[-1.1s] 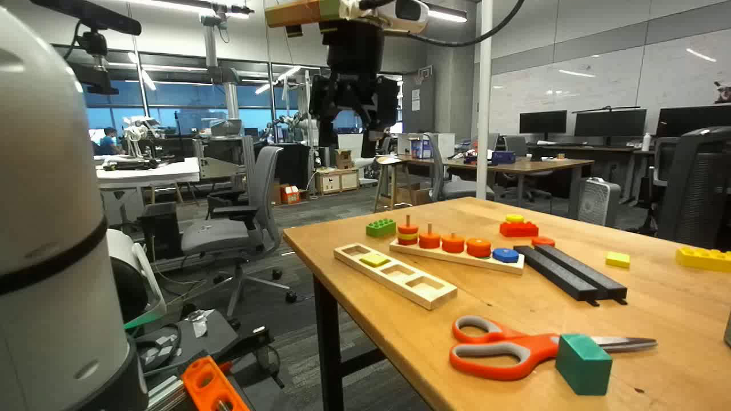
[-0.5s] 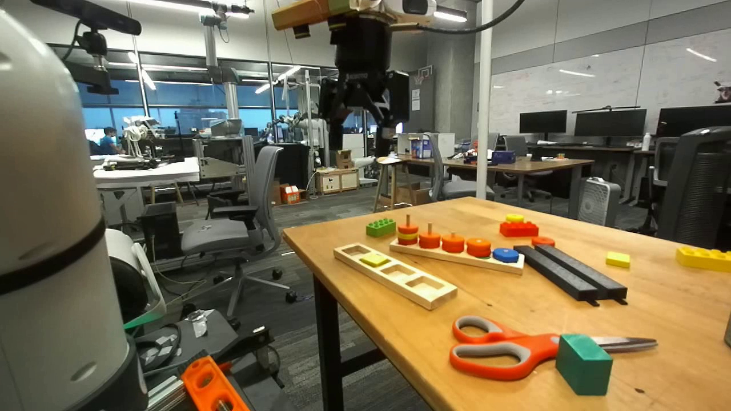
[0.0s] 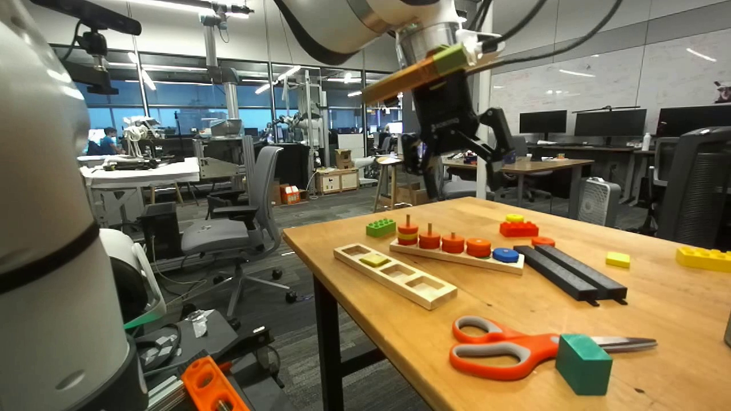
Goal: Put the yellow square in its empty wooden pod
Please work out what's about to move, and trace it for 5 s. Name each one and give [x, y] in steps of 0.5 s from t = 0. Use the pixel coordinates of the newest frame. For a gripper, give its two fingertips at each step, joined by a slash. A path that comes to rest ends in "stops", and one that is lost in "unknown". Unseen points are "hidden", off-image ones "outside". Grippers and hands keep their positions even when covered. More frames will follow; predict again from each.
yellow square tile: [618, 260] [618, 260] [618, 260] [618, 260] [618, 260] [618, 260] [618, 260] [623, 261] [632, 263] [594, 245] [539, 242]
gripper: [494, 192]/[436, 199] [556, 213]/[500, 207] [584, 227]/[531, 212] [627, 249]/[568, 231] [652, 255]/[585, 238] [674, 269]/[598, 251] [668, 275]/[595, 258] [660, 273]/[610, 262] [645, 268]/[619, 262] [608, 252]/[584, 247] [553, 230]/[531, 225]

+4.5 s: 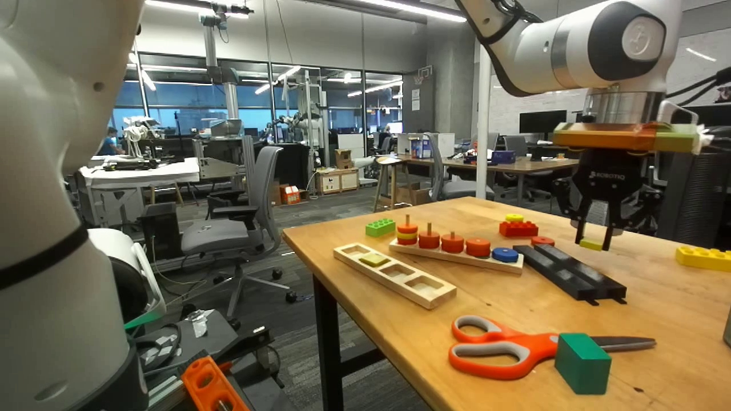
yellow square tile: [592, 244] [535, 242] [479, 240] [460, 252] [442, 264] [424, 275] [418, 281] [422, 285] [426, 289] stops
gripper: [605, 250]/[581, 245] [548, 230]/[527, 225] [492, 246]/[473, 239] [469, 264]/[450, 256] [451, 277]/[434, 267] [436, 285]/[420, 274] [429, 289]/[413, 278] [429, 292]/[408, 276] [445, 284]/[401, 256] [430, 204]/[390, 191] [383, 126]/[352, 123]

